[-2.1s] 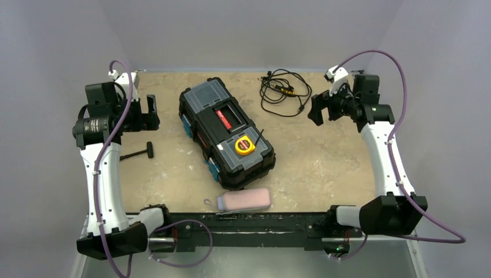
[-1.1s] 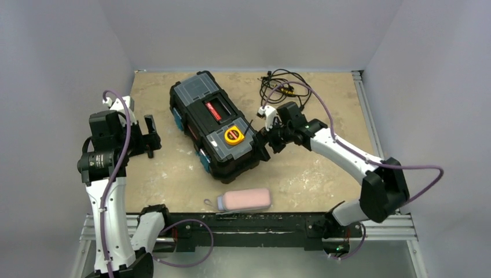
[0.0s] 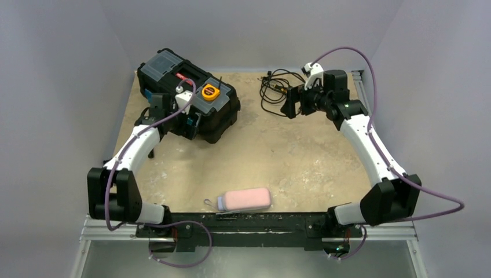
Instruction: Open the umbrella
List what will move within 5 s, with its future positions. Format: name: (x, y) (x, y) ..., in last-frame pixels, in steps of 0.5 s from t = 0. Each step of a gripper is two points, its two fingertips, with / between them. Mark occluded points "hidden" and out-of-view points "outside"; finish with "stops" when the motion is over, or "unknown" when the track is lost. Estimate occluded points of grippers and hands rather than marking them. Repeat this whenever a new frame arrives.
black toolbox: (188, 95) (195, 75) stops
yellow tape measure: (210, 92) (224, 62) stops
pink umbrella case: (245, 200) (245, 200) (245, 200) (246, 200) (246, 171) (245, 131) (244, 129) (247, 131) (253, 136) (261, 143) (260, 144)
lavender folding umbrella: (242, 201) (242, 201) (242, 201) (243, 201) (243, 172) (242, 133) (242, 131) (244, 133) (252, 139) (261, 145) (260, 147)
robot's left gripper: (179, 124)/(198, 132) (190, 92)/(208, 100) (146, 101)/(171, 107) (147, 138)/(171, 137) (154, 143)/(177, 142) (184, 145)/(200, 152) (218, 119)/(228, 132) (231, 120)/(239, 134) (244, 144)/(249, 158) (241, 146)/(250, 160) (237, 157)/(242, 165)
robot's right gripper: (281, 109)/(299, 102) (289, 132)/(305, 118) (257, 190)/(256, 165) (248, 214)/(243, 191) (260, 172)/(260, 154) (265, 140)/(271, 118) (278, 145)/(294, 136) (284, 137)/(301, 139) (284, 138)/(300, 143) (280, 135)/(294, 137) (260, 139)/(271, 137)

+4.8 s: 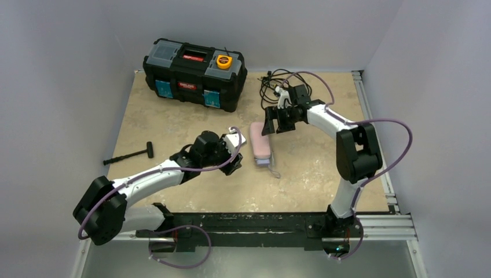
pink umbrella case: (260, 142) (259, 148) (259, 154) (259, 156) (261, 157) (261, 155) (261, 151) (263, 151) (261, 151) (270, 160) (263, 154)
lavender folding umbrella: (261, 145) (260, 151) (259, 157) (261, 159) (261, 159) (262, 158) (263, 153) (265, 154) (264, 153) (272, 160) (266, 155)
robot's left gripper: (234, 154)/(241, 165) (237, 169)/(240, 175) (249, 172)/(251, 177) (256, 173)/(257, 175) (253, 169)/(253, 169) (243, 152)/(243, 152) (246, 155)/(246, 155) (248, 157)/(248, 157) (245, 155)/(245, 155) (238, 155)/(238, 155) (235, 163)/(237, 165)
robot's right gripper: (263, 133)/(276, 132) (260, 145)/(266, 143) (260, 152)/(265, 151) (261, 154)/(265, 152) (261, 154)/(265, 152) (261, 154)/(264, 152) (263, 142)/(274, 131) (259, 165)/(268, 149) (265, 156)/(269, 148) (273, 164)/(273, 156) (266, 158)/(266, 151)

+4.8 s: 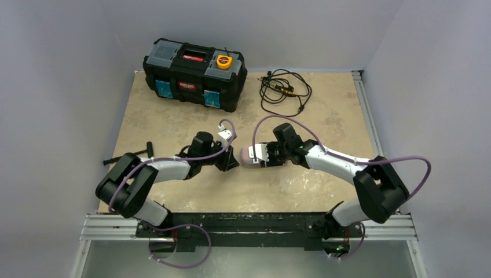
pink umbrella case: (262, 156) (263, 151) (264, 151) (264, 152) (264, 152) (266, 155) (268, 160) (270, 163) stops
lavender folding umbrella: (265, 157) (266, 153) (267, 153) (267, 153) (267, 154) (269, 156) (271, 160) (273, 163) stops
robot's left gripper: (237, 163)/(238, 164) (236, 161)/(239, 164) (243, 159)/(246, 162) (244, 158)/(244, 158) (238, 154)/(238, 154) (240, 154)/(241, 154) (242, 161)/(244, 166) (246, 171)/(248, 176) (251, 172)/(251, 173) (247, 167)/(247, 167) (248, 168)/(248, 168)
robot's right gripper: (268, 160)/(267, 153) (266, 157)/(267, 150) (266, 157)/(267, 151) (267, 157)/(268, 151) (268, 157)/(269, 151) (271, 162)/(271, 156) (272, 165)/(272, 159) (276, 168)/(275, 162) (276, 168)/(275, 163) (278, 170)/(276, 164) (277, 173)/(274, 169)

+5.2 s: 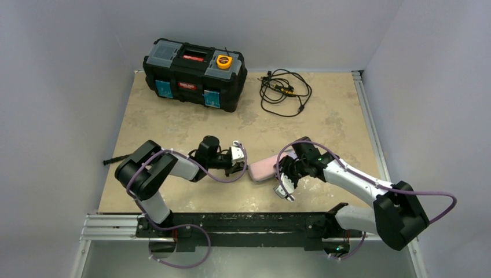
pink umbrella case: (270, 167) (267, 171) (265, 174) (264, 174) (262, 176) (257, 172) (254, 165) (249, 162) (247, 161) stops
lavender folding umbrella: (272, 167) (270, 170) (268, 173) (266, 174) (264, 176) (262, 174) (259, 166) (258, 165) (257, 164) stops
robot's left gripper: (249, 168)/(249, 168) (248, 167)/(248, 167) (258, 167)/(258, 167) (266, 162)/(266, 162) (245, 119)/(252, 135) (236, 141)/(239, 165) (239, 154)/(244, 175) (229, 147)/(238, 155) (226, 145)/(237, 152) (217, 125)/(232, 138) (217, 128)/(228, 146)
robot's right gripper: (277, 173)/(274, 170) (275, 178)/(272, 175) (272, 181)/(269, 178) (271, 182)/(268, 179) (273, 183)/(266, 175) (267, 172)/(262, 156) (255, 152)/(257, 136) (252, 151)/(255, 133) (265, 166)/(259, 151) (267, 148)/(269, 131) (245, 138)/(245, 123)

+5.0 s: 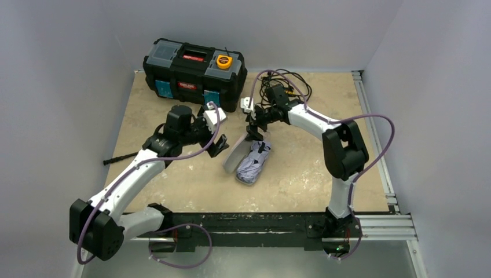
pink umbrella case: (247, 158) (252, 163) (255, 165) (259, 164) (263, 158) (270, 153) (296, 142) (316, 136) (331, 132) (335, 131) (335, 131)
lavender folding umbrella: (254, 161) (258, 168) (261, 171) (263, 173) (266, 168) (270, 166) (252, 152) (243, 149) (243, 159) (245, 163) (245, 164)
robot's left gripper: (217, 127)/(228, 145) (230, 155)/(232, 173) (248, 156)/(249, 172) (260, 160)/(261, 178) (262, 162)/(264, 174) (266, 164)/(266, 165) (257, 147)/(257, 147) (230, 155)/(230, 155) (234, 158)/(234, 159) (228, 135)/(234, 156) (235, 153)/(234, 175)
robot's right gripper: (246, 138)/(246, 122) (250, 137)/(250, 137) (263, 145)/(263, 145) (270, 144)/(270, 144) (276, 142)/(276, 142) (286, 141)/(286, 141) (308, 133)/(308, 133) (352, 132)/(352, 132) (348, 122)/(367, 123) (301, 117)/(315, 107) (281, 149)/(290, 135)

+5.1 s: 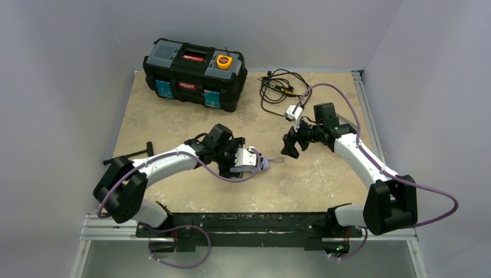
lavender folding umbrella: (245, 164) (246, 157) (248, 134) (251, 108) (251, 111) (251, 107) (259, 104) (268, 101) (272, 99) (271, 104) (261, 123)
robot's left gripper: (238, 153)/(236, 175) (244, 159)/(244, 162) (241, 116)/(244, 121) (242, 108)/(245, 114) (244, 110)/(247, 117) (243, 107)/(246, 114) (240, 107)/(243, 113) (226, 122)/(229, 128) (224, 121)/(226, 128) (223, 121)/(226, 127) (220, 138)/(222, 144)
robot's right gripper: (281, 151)/(289, 137) (284, 145)/(294, 136) (290, 95)/(302, 90) (273, 89)/(282, 86) (266, 91)/(272, 92) (260, 95)/(264, 96) (267, 89)/(269, 89) (316, 63)/(318, 64) (336, 61)/(338, 63) (337, 57)/(342, 64) (319, 94)/(335, 91)

